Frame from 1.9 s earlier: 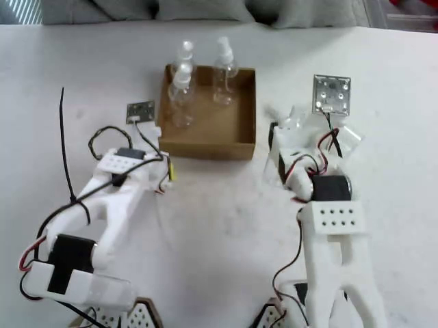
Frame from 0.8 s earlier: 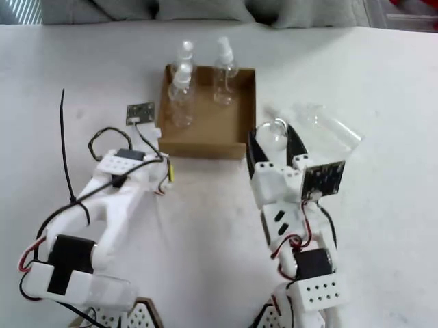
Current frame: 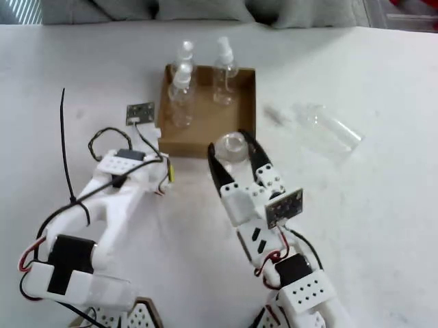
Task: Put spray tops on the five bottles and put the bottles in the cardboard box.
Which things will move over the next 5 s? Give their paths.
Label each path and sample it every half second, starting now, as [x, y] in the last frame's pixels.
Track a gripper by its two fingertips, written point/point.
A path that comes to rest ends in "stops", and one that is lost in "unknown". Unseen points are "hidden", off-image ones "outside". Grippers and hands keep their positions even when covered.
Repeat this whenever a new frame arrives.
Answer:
clear plastic bottle: [231, 156] [218, 175] stops
white spray top: hidden hidden [133, 111] [164, 83] [196, 56] [221, 38] [222, 55] [223, 72] [224, 88] [225, 101] [224, 120]
left gripper: [157, 169]/[170, 170] [153, 163]/[166, 164] [127, 109]/[144, 107] [157, 81]/[179, 82] [187, 52]/[213, 57] [212, 32]/[241, 40] [213, 48]/[241, 57] [215, 65]/[242, 74] [217, 80]/[242, 91] [218, 95]/[242, 105] [216, 116]/[239, 125]
right gripper: [211, 143]/[242, 130] [198, 164]/[224, 149] stops

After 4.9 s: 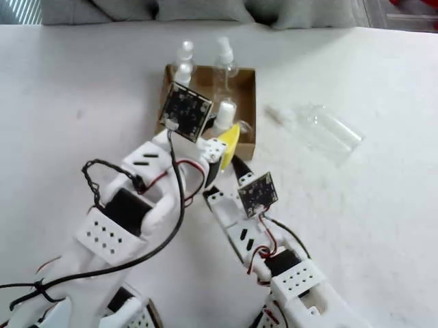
clear plastic bottle: [219, 176] [219, 176] [218, 177] [216, 179] [218, 176] [219, 175] [219, 175] [220, 175] [220, 174] [233, 166] [239, 141]
white spray top: [224, 118] [221, 128] [216, 139] [213, 146] [217, 146] [219, 147] [219, 147] [220, 148] [220, 147] [236, 138] [252, 122]
left gripper: [217, 113]/[240, 123] [214, 124]/[236, 133] [210, 135]/[232, 143] [207, 141]/[228, 149] [209, 144]/[238, 162] [201, 141]/[241, 164] [191, 137]/[240, 164] [181, 133]/[240, 164] [133, 147]/[199, 173] [108, 162]/[161, 167] [100, 170]/[108, 170]
right gripper: [199, 165]/[225, 150] [199, 165]/[225, 150] [198, 166]/[224, 151] [196, 168]/[222, 154] [198, 166]/[224, 151] [199, 165]/[226, 150] [200, 164]/[228, 150] [201, 164]/[229, 150] [201, 164]/[229, 150] [214, 153]/[246, 144] [223, 127]/[262, 122]

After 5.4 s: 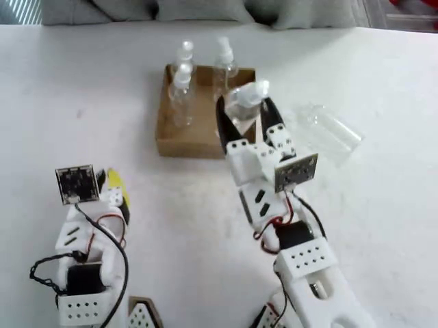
clear plastic bottle: [235, 115] [236, 89] [234, 84] [231, 91] [230, 91] [230, 93] [229, 94] [230, 94] [230, 96] [232, 96] [233, 93]
white spray top: [253, 94] [248, 64] [242, 58] [234, 68] [232, 68] [232, 70] [232, 72] [233, 72] [235, 73] [237, 71] [238, 63]
right gripper: [221, 96]/[265, 96] [220, 73]/[257, 69] [217, 69]/[250, 63] [214, 77]/[244, 72] [212, 77]/[243, 71] [213, 80]/[242, 75] [213, 83]/[242, 77] [213, 83]/[243, 77] [214, 86]/[244, 79] stops

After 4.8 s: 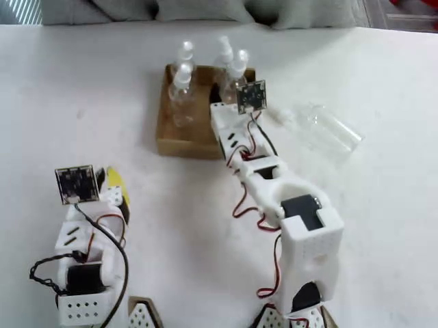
clear plastic bottle: [233, 92] [233, 93] [235, 95] [236, 93] [236, 88] [237, 85] [238, 90] [239, 94] [239, 95] [241, 95] [241, 105]
white spray top: [239, 64] [237, 62] [239, 61] [240, 57] [238, 50] [241, 46] [242, 52] [241, 59] [242, 59] [244, 58] [243, 73]
right gripper: [216, 83]/[246, 80] [214, 87]/[246, 82] [213, 92]/[247, 86] [214, 90]/[249, 85] [218, 83]/[251, 80] [220, 75]/[253, 71] [220, 78]/[254, 73] [220, 83]/[254, 78] [221, 83]/[254, 78] [222, 82]/[256, 77] [223, 83]/[260, 77]

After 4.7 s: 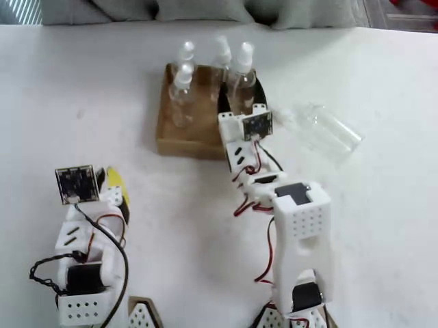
clear plastic bottle: [242, 94] [241, 111] [242, 113] [240, 113] [241, 113] stops
white spray top: [245, 58] [242, 84] [243, 84] [239, 84] [241, 84] [246, 84] stops
clear bottle with spray top: [222, 71] [223, 71] [223, 71] [229, 72] stops
clear bottle with spray top: [184, 72] [185, 72] [185, 72] [192, 71] stops
right gripper: [223, 82]/[257, 77] [223, 84]/[262, 77] [223, 84]/[263, 77] [220, 90]/[260, 84] [222, 89]/[262, 84] [224, 86]/[264, 81] [228, 90]/[271, 84] [232, 93]/[278, 86] [235, 96]/[285, 88] [269, 111]/[315, 101] [303, 125]/[344, 114]

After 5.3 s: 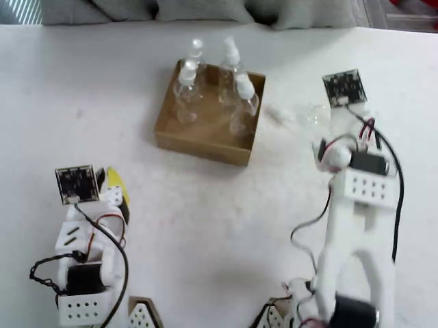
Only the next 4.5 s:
clear plastic bottle: [330, 130] [330, 130] [330, 130] [339, 119] [349, 116] [309, 156] [240, 201] [214, 217] [214, 221] [216, 221]
left gripper: [103, 167]/[109, 167] [103, 167]/[109, 167] [103, 167]/[109, 167] [103, 167]/[109, 167] [103, 167]/[109, 167] [103, 169]/[110, 168] [104, 171]/[110, 170] [104, 172]/[110, 171] [104, 172]/[110, 171] [108, 176]/[114, 175]
right gripper: [324, 133]/[362, 122] [330, 130]/[356, 109] [320, 139]/[343, 114] [328, 131]/[347, 109] [336, 128]/[357, 107] [295, 172]/[319, 148] [229, 215]/[255, 195] [202, 226]/[227, 210] [201, 231]/[229, 212] [211, 229]/[244, 207]

